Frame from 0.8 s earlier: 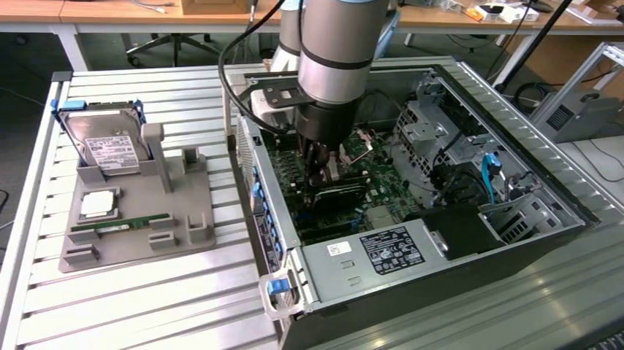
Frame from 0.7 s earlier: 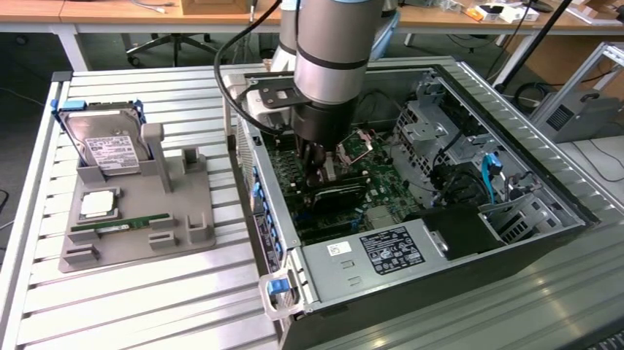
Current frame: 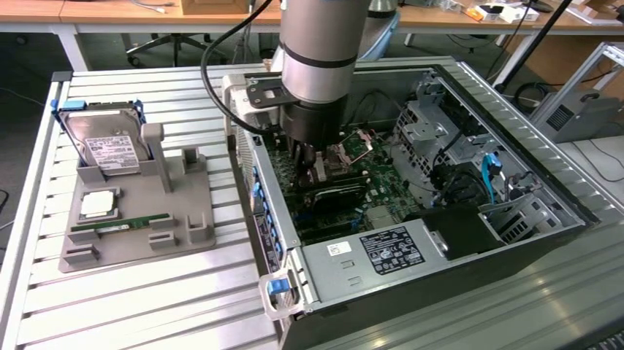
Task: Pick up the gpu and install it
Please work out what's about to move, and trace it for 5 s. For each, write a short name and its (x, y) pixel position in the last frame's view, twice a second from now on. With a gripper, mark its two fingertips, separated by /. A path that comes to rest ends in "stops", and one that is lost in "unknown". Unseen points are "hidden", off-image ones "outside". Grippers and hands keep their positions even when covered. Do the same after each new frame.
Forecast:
gripper: (302, 188)/(302, 189) (296, 190)/(296, 190) (290, 190)/(290, 191) (286, 190)/(286, 190) (280, 191)/(280, 191) (286, 190)/(286, 190) (310, 187)/(311, 188) (322, 187)/(322, 187) (329, 187)/(329, 187) (335, 188)/(336, 188) (336, 188)/(336, 189)

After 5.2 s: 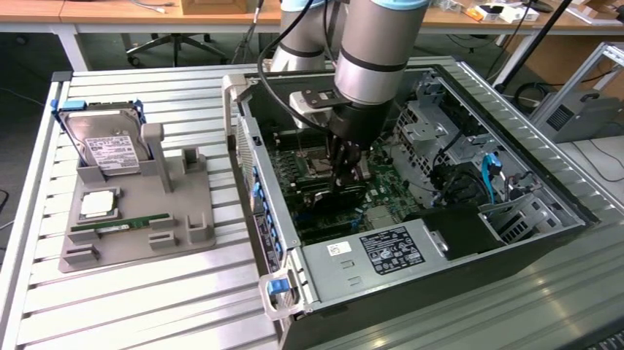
gripper: (336, 188)/(336, 189) (335, 189)/(335, 189) (333, 189)/(333, 189) (332, 190)/(332, 190) (331, 191)/(331, 191) (330, 192)/(330, 192) (330, 192)/(330, 192) (331, 189)/(331, 189) (338, 185)/(338, 186) (349, 183)/(349, 184) (352, 183)/(352, 183)

